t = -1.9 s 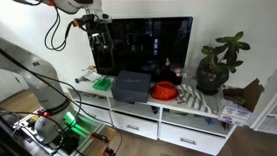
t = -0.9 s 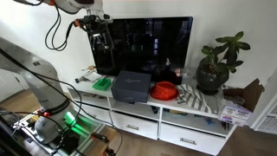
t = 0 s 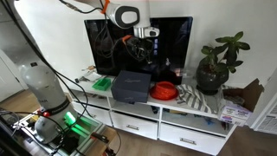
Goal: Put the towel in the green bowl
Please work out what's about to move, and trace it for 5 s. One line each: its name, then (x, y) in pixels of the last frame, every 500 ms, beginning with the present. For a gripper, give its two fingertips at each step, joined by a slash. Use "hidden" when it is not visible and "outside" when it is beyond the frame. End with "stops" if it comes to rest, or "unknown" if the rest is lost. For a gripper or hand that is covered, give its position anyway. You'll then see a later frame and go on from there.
gripper: (149, 66)/(141, 62) (167, 79)/(160, 73) (170, 81)/(163, 75) (172, 82)/(165, 76) (182, 87)/(176, 81) (188, 92)/(182, 86) (190, 94)/(184, 87) (187, 97)/(183, 90) (187, 100)/(184, 93) (184, 100)/(182, 93) (182, 101)/(181, 95)

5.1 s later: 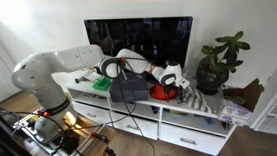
gripper: (182, 101)/(181, 96) (181, 101)/(181, 101) (180, 103)/(180, 103) (180, 106)/(180, 106) (178, 104)/(178, 102) (177, 104)/(177, 99) (177, 104)/(178, 98) (178, 102)/(179, 96) (177, 100)/(177, 99) (177, 100)/(177, 100) (187, 98)/(187, 97)

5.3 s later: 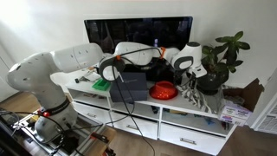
grey and white striped towel: (194, 97) (197, 90) (200, 82) (200, 75) (199, 68) (195, 59) (189, 49) (187, 45) (183, 47) (157, 42) (146, 39)
gripper: (193, 89)/(193, 89) (202, 70)/(202, 70) (207, 52)/(207, 52) (207, 53)/(207, 52) (206, 41)/(206, 40) (203, 11)/(203, 11) outside outside outside outside outside

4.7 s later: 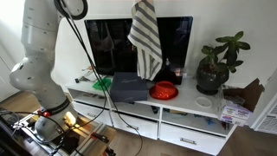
grey and white striped towel: (146, 39) (146, 39) (146, 39) (121, 40) (107, 36) (101, 36) (96, 37) (94, 39) (96, 40) (92, 42) (92, 41)

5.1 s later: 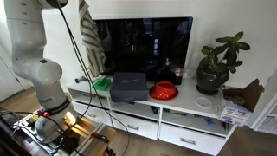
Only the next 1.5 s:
grey and white striped towel: (92, 41) (95, 57) (99, 74) (101, 85)

